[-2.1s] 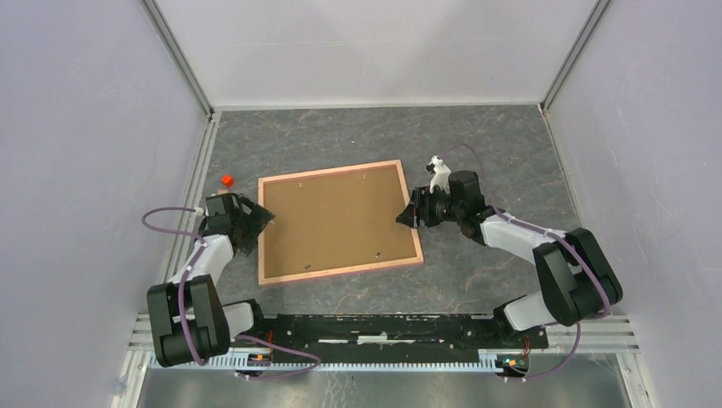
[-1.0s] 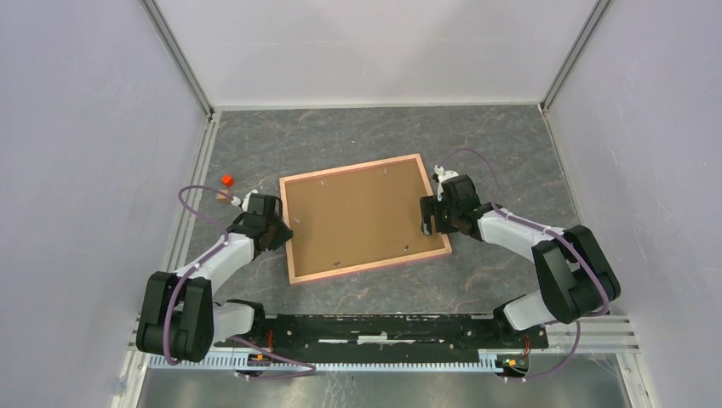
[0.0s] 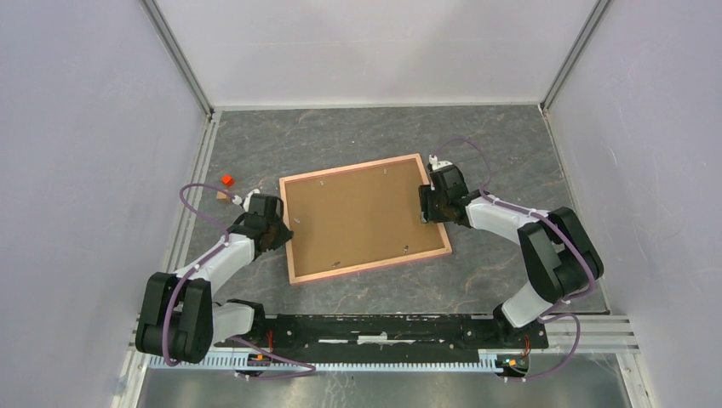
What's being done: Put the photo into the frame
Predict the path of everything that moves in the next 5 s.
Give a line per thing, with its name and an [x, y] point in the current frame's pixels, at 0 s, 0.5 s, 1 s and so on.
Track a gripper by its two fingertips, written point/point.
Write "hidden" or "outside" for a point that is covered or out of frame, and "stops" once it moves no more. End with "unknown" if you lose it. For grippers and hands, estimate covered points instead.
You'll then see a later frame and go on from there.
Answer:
wooden picture frame: [360, 216] [360, 216] [360, 216] [360, 216] [360, 216] [363, 212] [371, 218] [389, 228] [385, 229] [392, 227] [381, 231]
robot's left gripper: [285, 238]/[289, 235] [285, 239]/[288, 236] [285, 239]/[288, 236] [285, 239]/[289, 237] [289, 242]/[292, 239] [299, 251]/[301, 247] [312, 266]/[316, 263] [291, 231]/[317, 220] [302, 235]/[329, 228] [328, 221]/[333, 220] [315, 238]/[321, 237]
robot's right gripper: [423, 216]/[440, 214] [427, 218]/[438, 215] [433, 218]/[440, 214] [427, 226]/[447, 216] [437, 238]/[463, 242] [435, 236]/[455, 247] [440, 228]/[451, 233] [460, 210]/[463, 210] [432, 196]/[458, 191] [439, 209]/[463, 205] [439, 213]/[463, 208]

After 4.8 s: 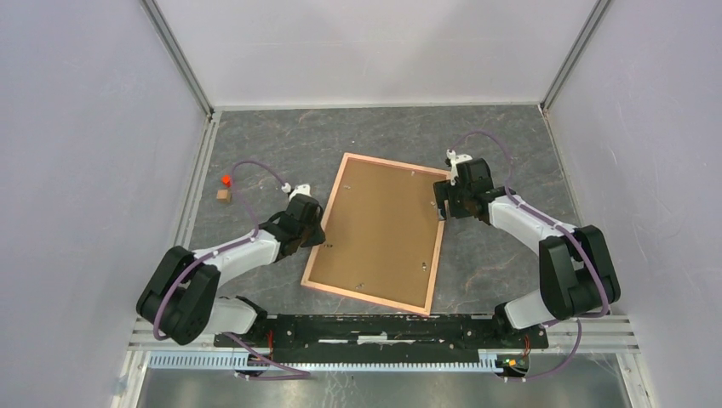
robot's right gripper: [440, 212]/[465, 208] [433, 211]/[456, 206] [432, 203]/[451, 200] [440, 200]/[443, 200] [437, 198]/[443, 198] [425, 195]/[450, 197] [431, 198]/[448, 205] [437, 200]/[446, 205] [427, 191]/[456, 187] [420, 252]/[443, 244] [425, 263]/[440, 259]

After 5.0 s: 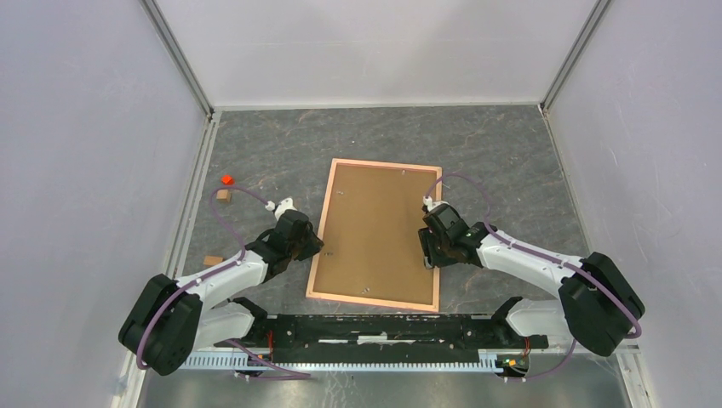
wooden picture frame: [380, 232] [379, 232] [378, 232] [378, 232] [378, 228] [399, 231] [419, 235] [425, 235] [413, 226] [401, 217] [391, 217]
robot's left gripper: [315, 245]/[320, 243] [315, 245]/[320, 243] [314, 246]/[319, 243] [314, 246]/[319, 243] [317, 245]/[322, 243] [352, 269]/[357, 268] [372, 276]/[394, 277] [350, 177]/[379, 172] [369, 183]/[387, 187] [345, 203]/[345, 203] [315, 233]/[315, 233]
robot's right gripper: [426, 263]/[440, 259] [435, 260]/[435, 260] [430, 260]/[437, 259] [431, 259]/[435, 259] [431, 250]/[436, 249] [422, 209]/[440, 204] [417, 187]/[447, 178] [458, 233]/[491, 233] [454, 231]/[487, 231] [450, 237]/[482, 235] [450, 227]/[481, 226]

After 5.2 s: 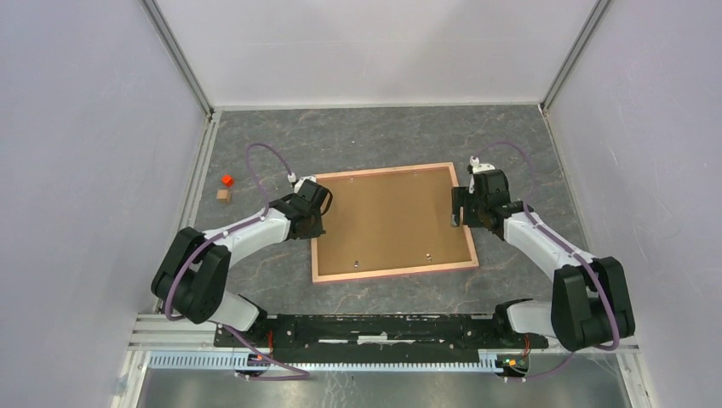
wooden picture frame: [388, 221] [388, 221] [388, 221] [388, 221] [394, 224] [399, 228] [405, 231] stops
robot's left gripper: [315, 233]/[315, 233] [315, 234]/[315, 234] [315, 234]/[315, 234] [316, 234]/[316, 234] [317, 236]/[317, 236] [328, 251]/[329, 250] [307, 237]/[333, 229] [337, 185]/[365, 178] [369, 173]/[392, 180] [370, 186]/[379, 189] [343, 217]/[348, 217]
robot's right gripper: [452, 218]/[477, 218] [453, 220]/[472, 218] [453, 218]/[468, 216] [463, 215]/[464, 215] [450, 217]/[469, 216] [416, 200]/[442, 198] [421, 216]/[449, 208] [455, 245]/[487, 247] [463, 241]/[495, 246] [459, 245]/[491, 249] [457, 238]/[489, 240]

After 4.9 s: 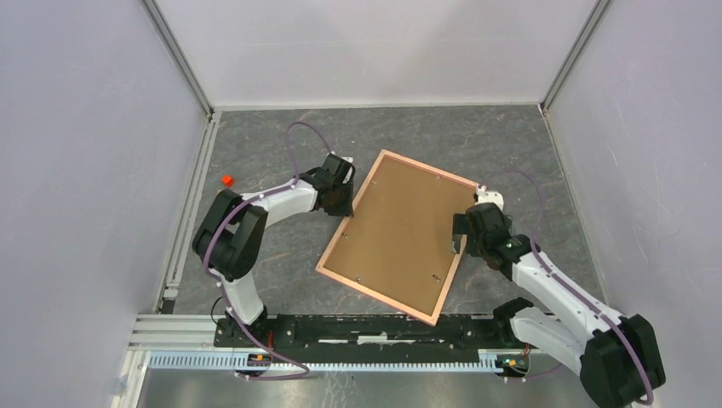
wooden picture frame: [404, 232] [389, 237] [380, 239] [380, 239] [382, 237] stops
robot's left gripper: [347, 215]/[351, 215] [324, 232]/[329, 232] stops
robot's right gripper: [458, 242]/[490, 243] [438, 211]/[466, 211] [430, 212]/[454, 219] [430, 210]/[453, 221] [430, 204]/[453, 217] [431, 204]/[450, 215] [438, 207]/[448, 212] [440, 203]/[448, 203] [436, 198]/[446, 195] [433, 198]/[447, 194] [429, 189]/[446, 185]

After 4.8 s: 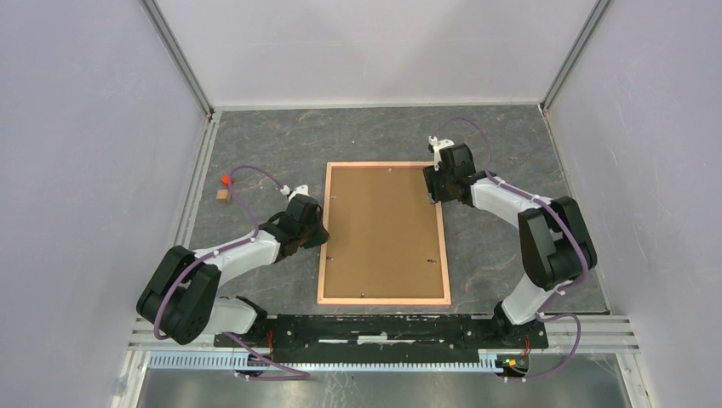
robot's right gripper: [431, 196]/[447, 191] [429, 198]/[444, 194] [431, 197]/[440, 194] [430, 196]/[441, 193] [419, 245]/[442, 231] [429, 258]/[450, 246] [429, 254]/[448, 244] [438, 247]/[442, 246] [433, 250]/[444, 247] [440, 248]/[441, 248] [419, 244]/[440, 237]

